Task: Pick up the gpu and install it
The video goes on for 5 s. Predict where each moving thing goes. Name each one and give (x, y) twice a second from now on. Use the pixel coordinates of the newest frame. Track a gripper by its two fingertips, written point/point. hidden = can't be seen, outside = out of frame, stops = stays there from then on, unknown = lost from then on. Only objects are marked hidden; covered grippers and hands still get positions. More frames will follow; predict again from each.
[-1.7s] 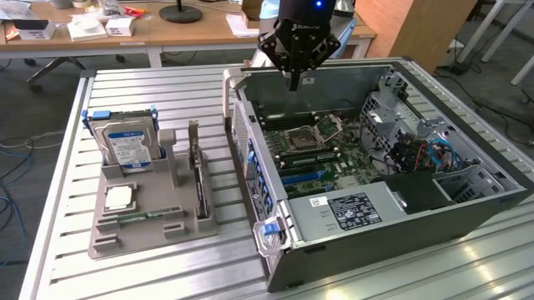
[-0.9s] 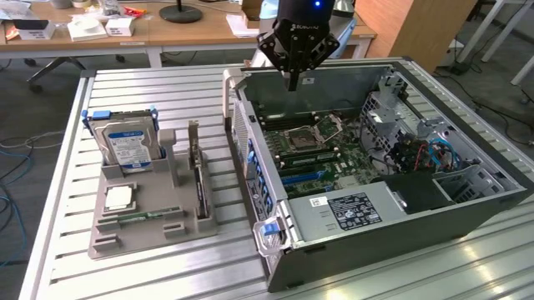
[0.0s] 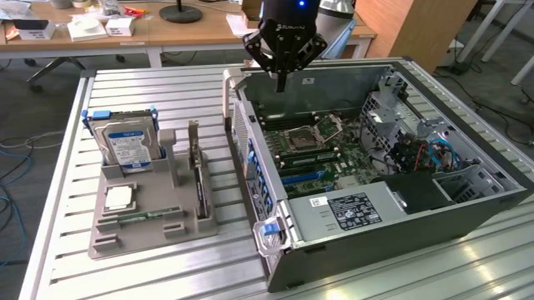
gripper: (278, 89)/(278, 89) (270, 90)/(270, 90) (260, 91)/(260, 91) (250, 92)/(250, 92) (239, 93)/(239, 93) (229, 94)/(229, 94) (221, 95)/(221, 95) (212, 96)/(212, 96) (202, 97)/(201, 97) (194, 98)/(194, 98) (189, 99)/(189, 99)

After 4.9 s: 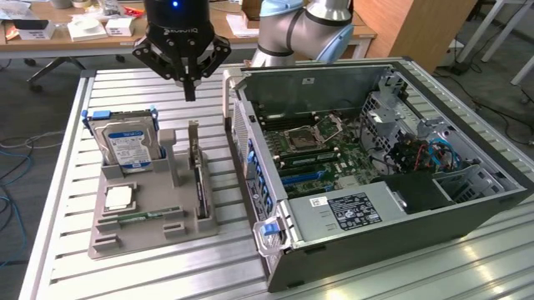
gripper: (190, 99)/(190, 99) (188, 99)/(188, 99) (188, 99)/(188, 99) (189, 102)/(188, 102) (189, 105)/(189, 105) (190, 108)/(189, 108) (190, 111)/(190, 111) (190, 112)/(190, 112) (189, 113)/(189, 113) stops

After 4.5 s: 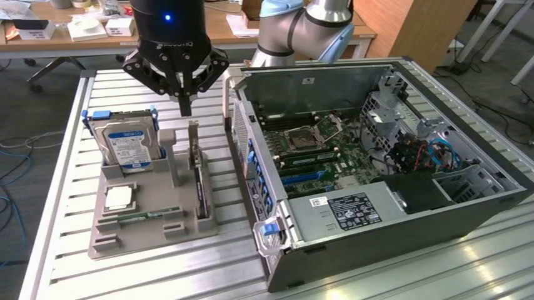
gripper: (186, 113)/(186, 113) (186, 113)/(186, 113) (186, 113)/(186, 113) (187, 113)/(185, 114) (195, 113)/(177, 114) (197, 112)/(175, 114) (197, 116)/(175, 117) (198, 120)/(176, 122) (198, 125)/(177, 126) (198, 129)/(178, 130) (199, 131)/(178, 133)

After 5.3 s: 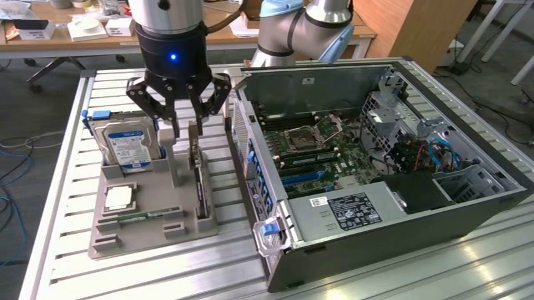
gripper: (199, 133)/(178, 135) (199, 135)/(179, 137) (199, 136)/(179, 138) (199, 137)/(179, 139) (200, 139)/(179, 141) (200, 142)/(179, 143) stops

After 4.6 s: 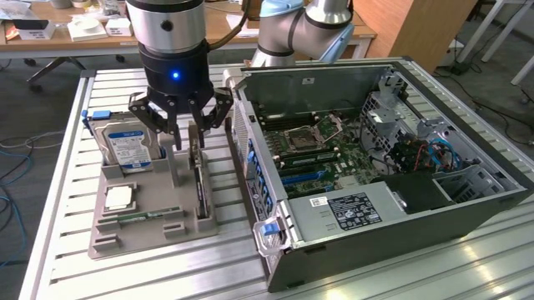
gripper: (201, 145)/(180, 147) (201, 145)/(180, 147) (201, 146)/(180, 148) (201, 149)/(181, 151) (201, 153)/(181, 155) (201, 155)/(182, 157) stops

